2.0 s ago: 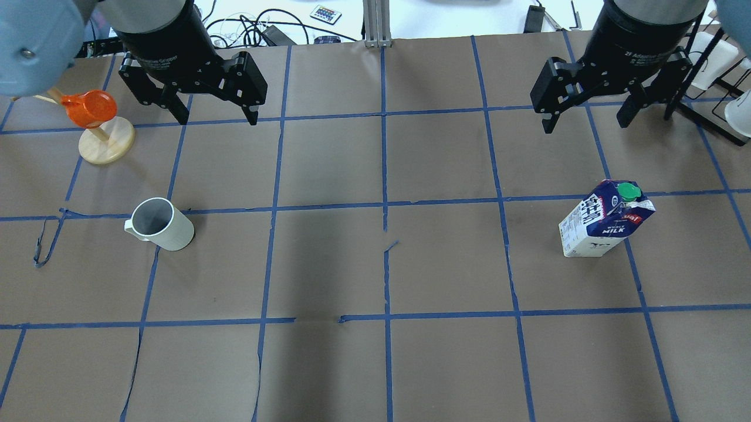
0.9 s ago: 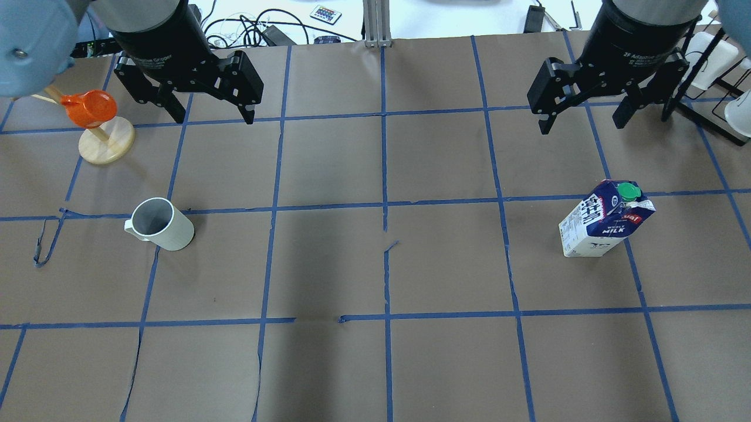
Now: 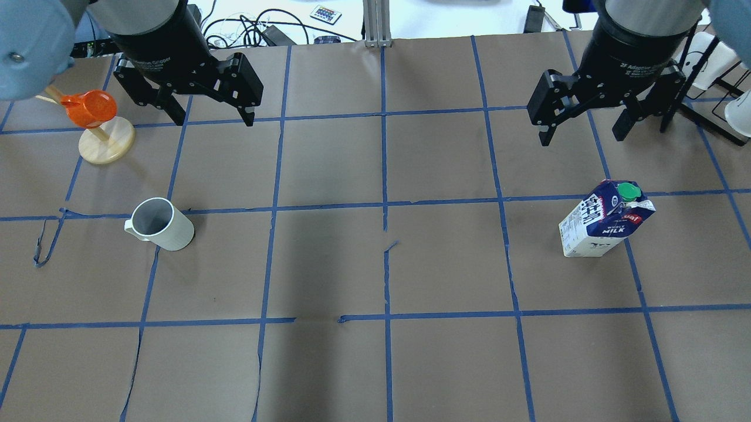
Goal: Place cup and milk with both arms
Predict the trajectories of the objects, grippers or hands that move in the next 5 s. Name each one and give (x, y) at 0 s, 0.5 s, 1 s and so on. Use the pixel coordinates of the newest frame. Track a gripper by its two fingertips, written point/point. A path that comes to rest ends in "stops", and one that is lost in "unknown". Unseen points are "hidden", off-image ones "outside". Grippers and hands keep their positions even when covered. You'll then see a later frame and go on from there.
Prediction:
white mug: (161, 224) (161, 224) (161, 224) (161, 224) (161, 224) (161, 224) (161, 224) (161, 223) (165, 204) (202, 187) (284, 184)
robot's left gripper: (186, 121)/(249, 121) (187, 124)/(248, 127) (188, 126)/(249, 130) (190, 124)/(250, 124) (163, 145)/(219, 140) (151, 183)/(196, 184) (161, 214)/(195, 215) (178, 220)/(181, 221) (178, 199)/(180, 199) (207, 173)/(210, 173) (310, 170)/(313, 169)
robot's right gripper: (545, 141)/(612, 137) (552, 141)/(619, 137) (597, 138)/(663, 133) (616, 158)/(674, 153) (607, 175)/(658, 169) (601, 180)/(651, 175) (598, 189)/(644, 186) (604, 200)/(645, 198) (608, 202)/(646, 200) (608, 201)/(641, 200) (615, 198)/(635, 198)

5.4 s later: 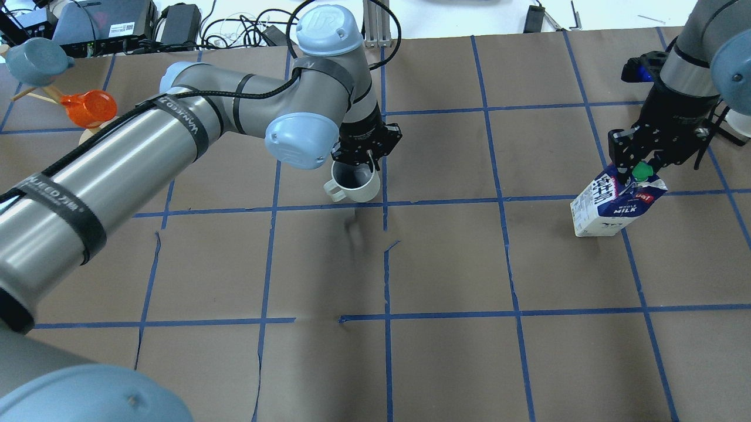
white mug: (353, 181) (382, 160) (381, 156) stops
blue and white milk carton: (616, 200) (591, 187) (559, 172) (545, 165) (528, 154) (497, 144) (465, 134) (445, 134) (438, 139) (433, 143) (432, 144)
robot's left gripper: (372, 167)/(374, 166) (402, 149)/(404, 148) (394, 147)/(400, 146) (379, 137)/(401, 131) (343, 106)/(389, 90) (262, 105)/(318, 94) (189, 148)/(248, 142) (177, 152)/(236, 149) (177, 135)/(236, 134) stops
robot's right gripper: (619, 181)/(640, 181) (598, 168)/(619, 167) (560, 154)/(581, 153) (547, 146)/(568, 145) (533, 131)/(554, 129) (489, 112)/(509, 110) (462, 109)/(481, 108) (441, 113)/(460, 112) (435, 116)/(453, 116) (428, 122)/(446, 122) (421, 120)/(453, 120)

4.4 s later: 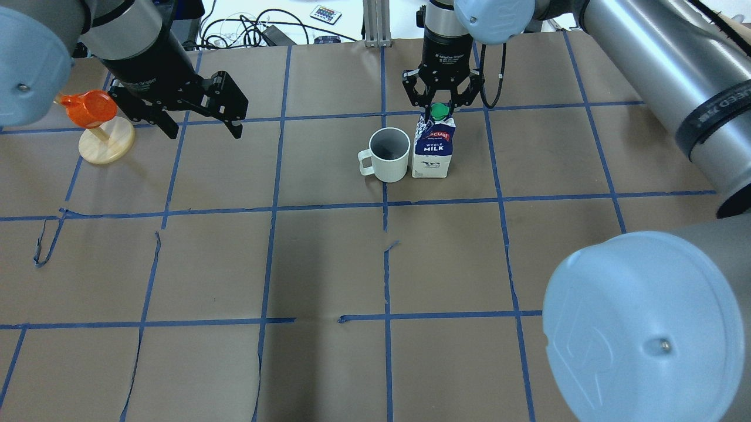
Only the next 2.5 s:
robot's right gripper: (428, 121)/(447, 121) (423, 121)/(450, 121) (419, 106)/(467, 105) (455, 90)/(511, 89) (504, 112)/(566, 108) (516, 121)/(580, 117)

